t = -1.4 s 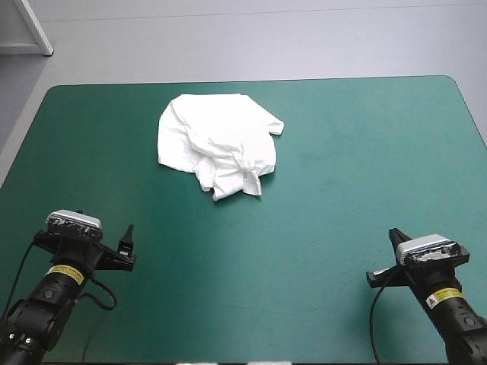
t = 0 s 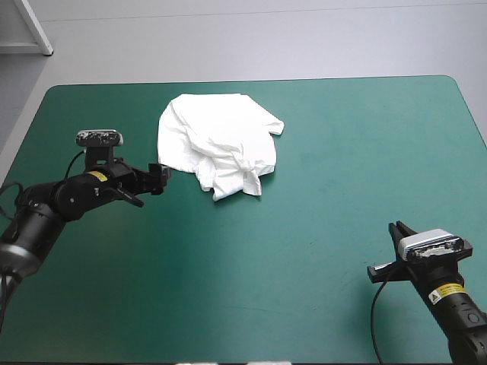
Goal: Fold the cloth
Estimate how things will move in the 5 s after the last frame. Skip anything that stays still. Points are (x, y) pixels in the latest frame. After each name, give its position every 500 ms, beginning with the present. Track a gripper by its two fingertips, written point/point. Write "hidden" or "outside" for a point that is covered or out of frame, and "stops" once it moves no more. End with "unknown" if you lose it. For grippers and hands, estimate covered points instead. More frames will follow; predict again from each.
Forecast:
white T-shirt: (219, 141) (219, 141) (219, 141) (221, 143) (225, 149) (255, 191) (278, 222) stops
left gripper: (152, 164)/(169, 170) (175, 152)/(189, 158) (197, 140)/(208, 145) (212, 139)/(221, 143) (217, 155)/(221, 158) (246, 190)/(249, 193) (266, 219)/(270, 222) (263, 208)/(274, 226) (212, 243)/(230, 256) (216, 241)/(228, 256) (216, 245)/(223, 254)
right gripper: (391, 224)/(399, 221) (390, 223)/(401, 220) (388, 222)/(404, 218) (389, 218)/(407, 213) (392, 208)/(410, 204) (398, 198)/(417, 192) (400, 197)/(419, 192) (395, 195)/(426, 185) (394, 196)/(427, 187) (393, 198)/(425, 189) (385, 207)/(415, 199)

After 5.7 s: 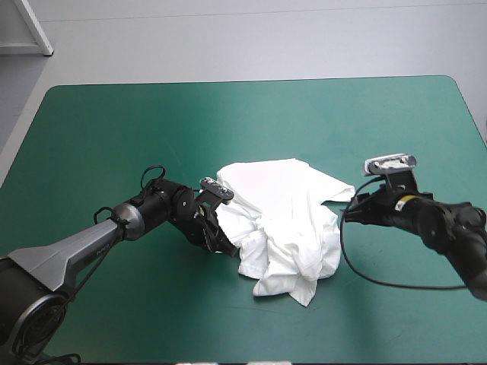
white T-shirt: (279, 225) (279, 225) (279, 225) (279, 225) (273, 215) (253, 177) (238, 101) (208, 122) (237, 196) (244, 196) (244, 199)
left gripper: (215, 248)/(218, 251) (215, 248)/(218, 251) (215, 248)/(218, 251) (214, 246)/(217, 249) (200, 218)/(203, 221) (153, 120)/(157, 123) (73, 13)/(79, 17) (0, 0)/(0, 5) (18, 61)/(25, 67) (125, 83)/(129, 86) (148, 93)/(156, 96)
right gripper: (355, 199)/(378, 192) (336, 198)/(346, 181) (336, 199)/(345, 181) (338, 192)/(342, 184) (344, 173)/(346, 169) (364, 101)/(367, 97) (408, 15)/(412, 10) (469, 0)/(474, 0) (477, 54)/(482, 48) (400, 74)/(404, 70) (369, 81)/(379, 76)

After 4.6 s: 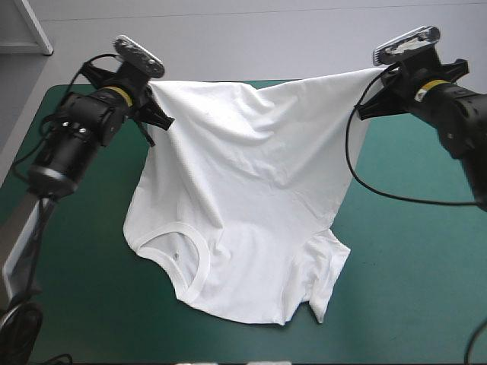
white T-shirt: (244, 194) (243, 200) (243, 205) stops
left gripper: (148, 85)/(151, 88) (148, 95)/(158, 98) (149, 105)/(164, 108) (139, 126)/(155, 130) (113, 169)/(126, 176) (115, 209)/(126, 223) (129, 216)/(136, 233) (136, 218)/(139, 227) (137, 222)/(140, 225) (138, 222)/(140, 225) (133, 205)/(136, 208)
right gripper: (383, 77)/(387, 73) (366, 82)/(377, 77) (349, 87)/(368, 81) (345, 92)/(369, 86) (362, 108)/(384, 103) (368, 151)/(390, 146) (370, 165)/(392, 160) (366, 189)/(386, 182) (347, 230)/(361, 217) (333, 243)/(339, 231) (331, 232)/(334, 225)

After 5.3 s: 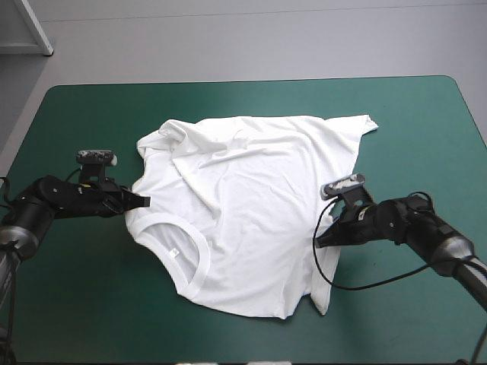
white T-shirt: (240, 208) (241, 178) (243, 149) (230, 157) (218, 214) (234, 215) (246, 216) (253, 222) stops
left gripper: (129, 189)/(132, 192) (80, 117)/(82, 119) (31, 45)/(31, 46) (0, 4)/(0, 7) (0, 22)/(0, 27) (59, 45)/(62, 50) (120, 78)/(124, 83) (163, 109)/(168, 113) (166, 106)/(178, 113) (134, 145)/(153, 151) (121, 231)/(141, 240)
right gripper: (333, 224)/(336, 220) (391, 140)/(393, 136) (450, 56)/(451, 52) (485, 30)/(485, 25) (447, 79)/(455, 69) (383, 104)/(388, 99) (358, 121)/(362, 118) (349, 135)/(355, 129) (344, 112)/(361, 106) (367, 103)/(387, 95) (381, 136)/(404, 129)

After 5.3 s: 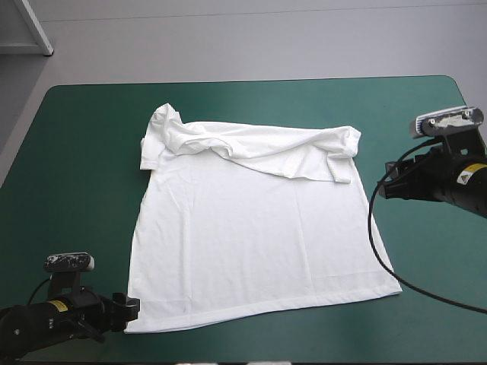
white T-shirt: (253, 222) (253, 222) (253, 222) (253, 222) (253, 222) (254, 219) (255, 218) (255, 218) (254, 204) (250, 166) (251, 156)
left gripper: (119, 294)/(138, 306) (125, 305)/(138, 327) (128, 310)/(140, 332) (124, 318)/(136, 338) (138, 326)/(142, 332) (140, 295)/(143, 299) (140, 287)/(143, 291) (140, 287)/(143, 291) (137, 258)/(140, 262) (122, 187)/(125, 191) outside
right gripper: (387, 164)/(411, 159) (389, 180)/(412, 174) (390, 177)/(413, 172) (390, 177)/(414, 172) (390, 187)/(413, 181) (389, 244)/(401, 230) (387, 275)/(396, 259) (386, 290)/(393, 277) (385, 248)/(389, 243) (390, 157)/(395, 153) outside

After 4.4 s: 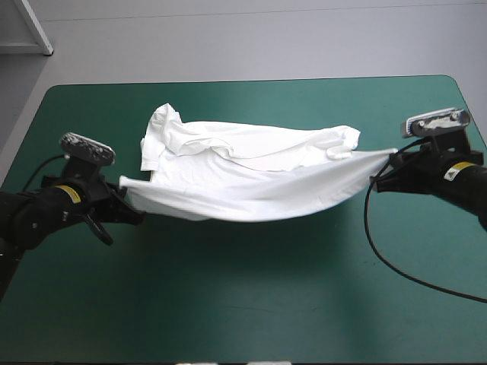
white T-shirt: (250, 168) (251, 158) (251, 148) (257, 135) (260, 72) (244, 35) (242, 75) (248, 118) (251, 163) (255, 190) (256, 205)
left gripper: (122, 187)/(125, 191) outside outside outside outside outside (105, 58)/(109, 60) (95, 153)/(100, 154) (103, 237)/(107, 238) (105, 284)/(109, 286) (109, 307)/(112, 310)
right gripper: (390, 157)/(395, 153) outside outside outside outside outside (390, 57)/(393, 54) (397, 135)/(401, 132) (393, 219)/(396, 216) (399, 268)/(403, 265) (404, 295)/(408, 291)

